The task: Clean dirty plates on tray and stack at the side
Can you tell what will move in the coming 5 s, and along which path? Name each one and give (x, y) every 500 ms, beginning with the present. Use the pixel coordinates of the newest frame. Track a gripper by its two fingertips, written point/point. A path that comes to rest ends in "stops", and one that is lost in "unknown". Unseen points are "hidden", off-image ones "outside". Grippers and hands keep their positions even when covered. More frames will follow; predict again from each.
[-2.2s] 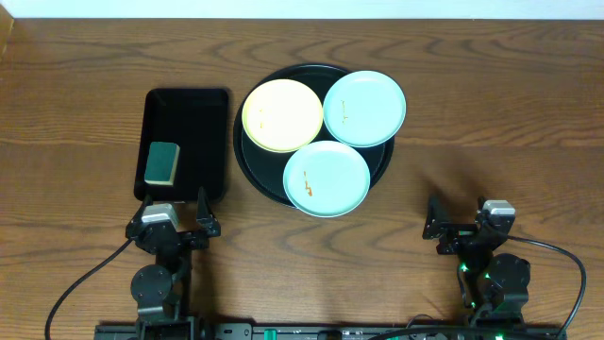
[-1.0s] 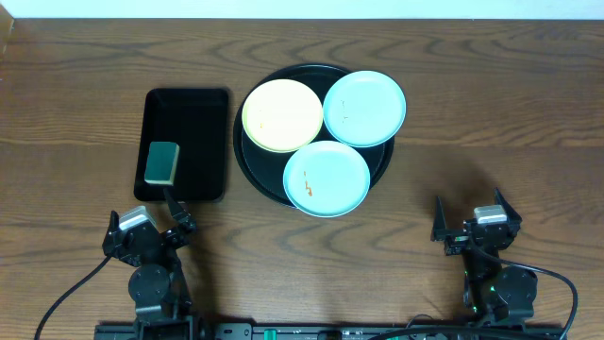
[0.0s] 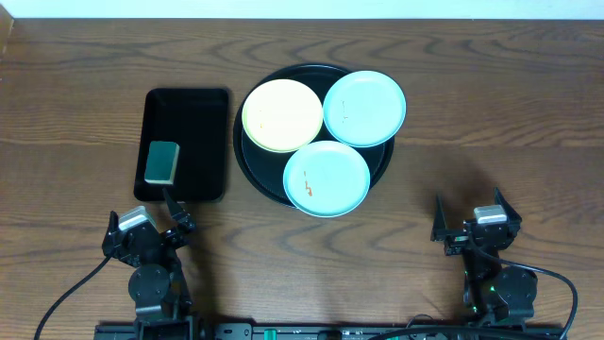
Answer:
robot's left gripper: (115, 213)/(164, 192) (115, 213)/(164, 192) (115, 213)/(164, 192) (134, 202)/(184, 190) (121, 193)/(177, 180) (116, 143)/(176, 132) (135, 157)/(158, 153) (147, 169)/(183, 165) (152, 159)/(180, 157) (152, 166)/(178, 164) (161, 173)/(177, 171)

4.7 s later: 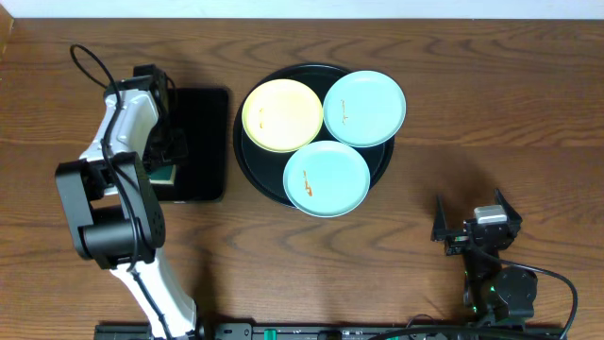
green and yellow sponge: (162, 163) (168, 162) (173, 159) (175, 158) (176, 156) (176, 155) (176, 161) (176, 171) stops
robot's left gripper: (152, 171)/(176, 168) (167, 166)/(183, 163) (161, 152)/(189, 147) (161, 163)/(188, 158) (162, 165)/(189, 159) (162, 159)/(189, 151) (168, 170)/(188, 163) (165, 177)/(192, 168) (165, 174)/(191, 166) (167, 173)/(189, 166) (164, 169)/(191, 161)

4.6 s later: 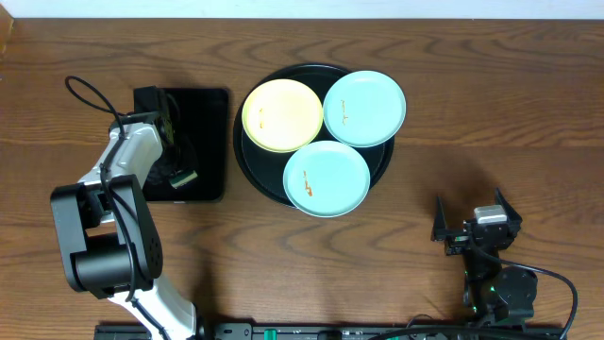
green and yellow sponge: (176, 168) (177, 167) (178, 166) (178, 165) (183, 165) (185, 162) (182, 155) (178, 146) (184, 142) (194, 143) (199, 143)
robot's left gripper: (167, 172)/(189, 165) (166, 169)/(189, 162) (166, 178)/(192, 173) (162, 167)/(192, 163) (166, 168)/(188, 165) (172, 165)/(196, 164) (179, 163)/(189, 162) (165, 144)/(176, 143) (176, 146)/(186, 144) (189, 148)/(199, 146) (191, 147)/(201, 145)
robot's right gripper: (438, 197)/(491, 190) (438, 197)/(491, 190) (438, 197)/(491, 190) (438, 197)/(491, 190) (438, 197)/(491, 190) (438, 197)/(491, 190) (438, 197)/(491, 190) (438, 197)/(491, 190) (438, 197)/(491, 190) (433, 197)/(486, 188) (451, 174)/(512, 161)

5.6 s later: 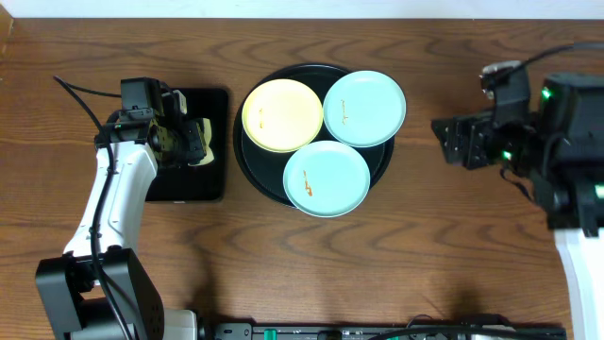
robot's right gripper: (436, 122)/(466, 117) (444, 123)/(444, 123) (439, 111)/(454, 113) (415, 108)/(444, 107) (402, 110)/(424, 110) (396, 113)/(407, 112) (396, 111)/(409, 110) (400, 118)/(416, 117) (361, 181)/(376, 180) (369, 184)/(372, 184) (371, 164)/(371, 164)

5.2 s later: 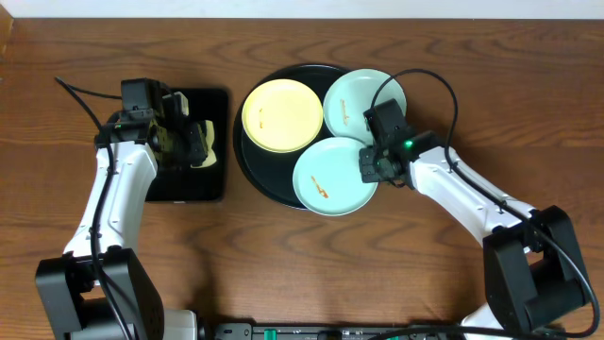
green and yellow sponge: (202, 144) (212, 148) (239, 149) (284, 159) (314, 174) (322, 179) (324, 181) (329, 191) (334, 200) stops
robot's left gripper: (194, 149)/(203, 147) (209, 156)/(218, 154) (221, 151)/(230, 149) (282, 164)/(292, 164) (309, 178)/(319, 180) (314, 179)/(323, 180) (313, 177)/(323, 178) (324, 197)/(333, 199) (325, 203)/(334, 205) (323, 204)/(333, 206) (323, 198)/(333, 200)
robot's right gripper: (375, 166)/(375, 166) (375, 160)/(375, 160) (376, 162)/(376, 162) (377, 164)/(377, 164) (378, 164)/(378, 164) (378, 172)/(378, 172) (378, 182)/(378, 182) stops

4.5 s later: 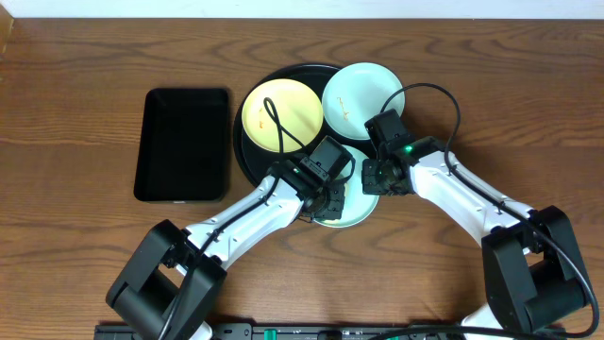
light blue plate: (338, 186) (338, 184) (338, 183) (338, 183) (338, 182) (338, 182) (338, 182) (338, 182) (337, 184) (338, 173) (348, 128)
robot's left gripper: (323, 204)/(333, 206) (323, 198)/(333, 200) (324, 196)/(333, 198) (322, 189)/(332, 191) (318, 183)/(327, 185) (318, 179)/(327, 181) (315, 172)/(324, 174) (316, 165)/(326, 168) (312, 130)/(321, 132) (234, 105)/(246, 105) (207, 144)/(218, 142)
robot's right gripper: (377, 184)/(377, 184) (378, 184)/(378, 184) (378, 184)/(378, 184) (378, 184)/(378, 184) (378, 184)/(378, 184) (378, 184)/(378, 184) (378, 184)/(378, 184) (378, 184)/(378, 184) (378, 184)/(378, 184) (375, 175)/(375, 175) (392, 106)/(392, 106)

